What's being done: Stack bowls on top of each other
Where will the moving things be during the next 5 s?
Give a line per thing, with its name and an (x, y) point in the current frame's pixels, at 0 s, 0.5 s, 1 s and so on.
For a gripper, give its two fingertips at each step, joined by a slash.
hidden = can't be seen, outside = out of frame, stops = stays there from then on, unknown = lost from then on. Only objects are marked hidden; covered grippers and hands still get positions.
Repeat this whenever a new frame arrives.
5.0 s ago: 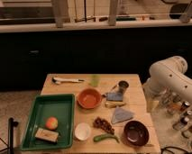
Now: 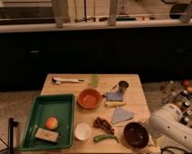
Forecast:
dark purple bowl: (136, 135) (136, 137) (134, 140) (133, 143) (133, 143) (133, 143) (133, 142) (134, 136) (135, 133) (136, 131) (136, 128)
robot's right gripper: (157, 145)/(141, 124) (158, 148)/(141, 127) (161, 147)/(144, 124) (163, 145)/(146, 122) (163, 151)/(140, 132) (158, 152)/(134, 138) (153, 150)/(137, 141) (146, 144)/(144, 143) (147, 143)/(145, 142) (149, 141)/(148, 140) (150, 138)/(148, 137)

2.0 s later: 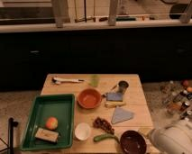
dark purple bowl: (133, 143) (133, 143) (133, 142) (134, 136) (135, 133) (136, 131) (136, 128) (132, 125) (128, 121) (123, 118) (119, 114)
robot's right gripper: (163, 151)/(140, 132) (158, 152)/(134, 138) (153, 150)/(137, 141) (146, 144)/(144, 143) (147, 143)/(145, 142) (149, 141)/(148, 140) (150, 138)/(148, 137) (147, 133)/(145, 132) (144, 125)/(142, 124) (141, 119)/(139, 118) (135, 112)/(133, 112)

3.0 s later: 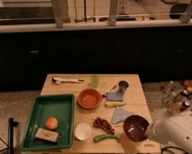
dark purple bowl: (136, 128) (132, 125) (128, 121) (123, 118) (119, 114) (114, 111) (110, 107) (105, 104) (101, 100) (96, 97) (92, 93)
robot's right gripper: (150, 138)/(148, 137) (147, 133)/(145, 132) (144, 125)/(142, 124) (141, 119)/(139, 118) (135, 112)/(133, 112) (128, 108)/(126, 107) (121, 105)/(120, 104) (115, 103)/(114, 103) (111, 101)/(110, 100) (107, 99)/(106, 98) (105, 98)/(104, 98)

